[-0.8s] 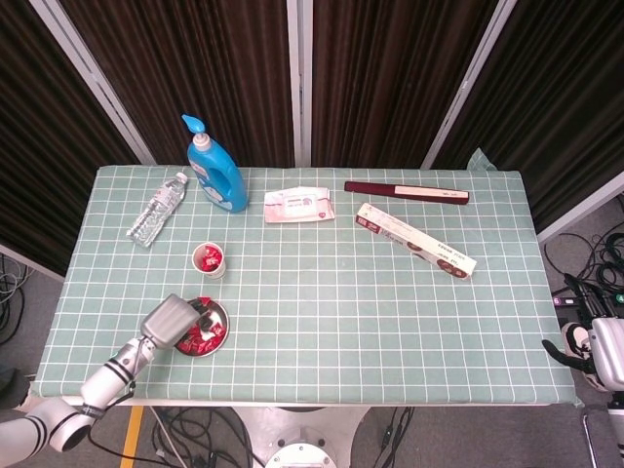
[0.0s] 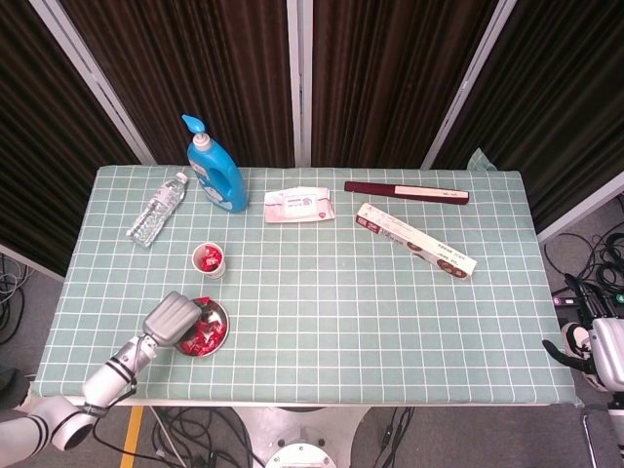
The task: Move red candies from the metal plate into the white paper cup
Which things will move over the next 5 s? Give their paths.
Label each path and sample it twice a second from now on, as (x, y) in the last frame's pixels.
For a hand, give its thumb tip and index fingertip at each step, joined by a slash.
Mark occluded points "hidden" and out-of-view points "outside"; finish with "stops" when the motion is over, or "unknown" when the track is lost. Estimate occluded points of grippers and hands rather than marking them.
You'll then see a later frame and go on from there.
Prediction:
red wrapped candy: hidden (182, 313) (182, 313) (182, 313) (182, 313) (186, 315) (191, 315) (190, 317) (186, 318) (193, 297) (208, 263)
left robot hand: (198, 325)/(206, 311) (203, 272)/(210, 256) (203, 263)/(212, 243) (185, 278)/(193, 253) (175, 310)/(184, 286) (184, 327)/(191, 303) (191, 328)/(197, 304) (192, 327)/(197, 306) (189, 327)/(194, 309) (197, 305)/(202, 288) (212, 269)/(216, 254)

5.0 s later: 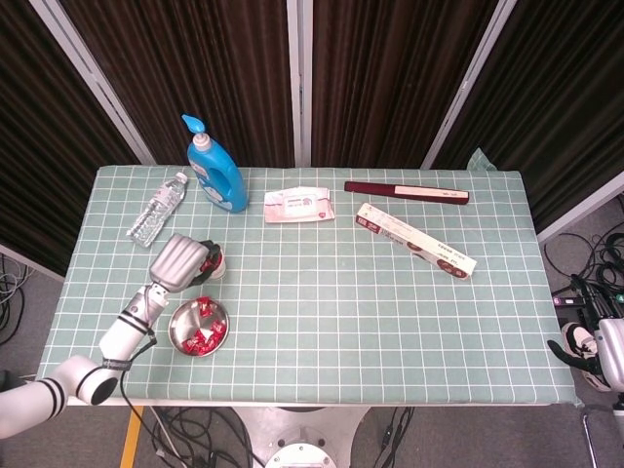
red wrapped candy: (205, 306) (205, 306) (205, 306) (205, 307) (204, 309) (202, 311) (199, 313) (192, 314) (189, 315) (210, 279) (217, 256)
left robot hand: (212, 269)/(216, 254) (209, 263)/(215, 243) (193, 279)/(203, 253) (200, 312)/(211, 292) (202, 319)/(212, 301) (198, 321)/(207, 302) (196, 321)/(204, 304) (191, 321)/(199, 303) (189, 320)/(196, 304) (213, 284)/(219, 270) (218, 261)/(224, 246)

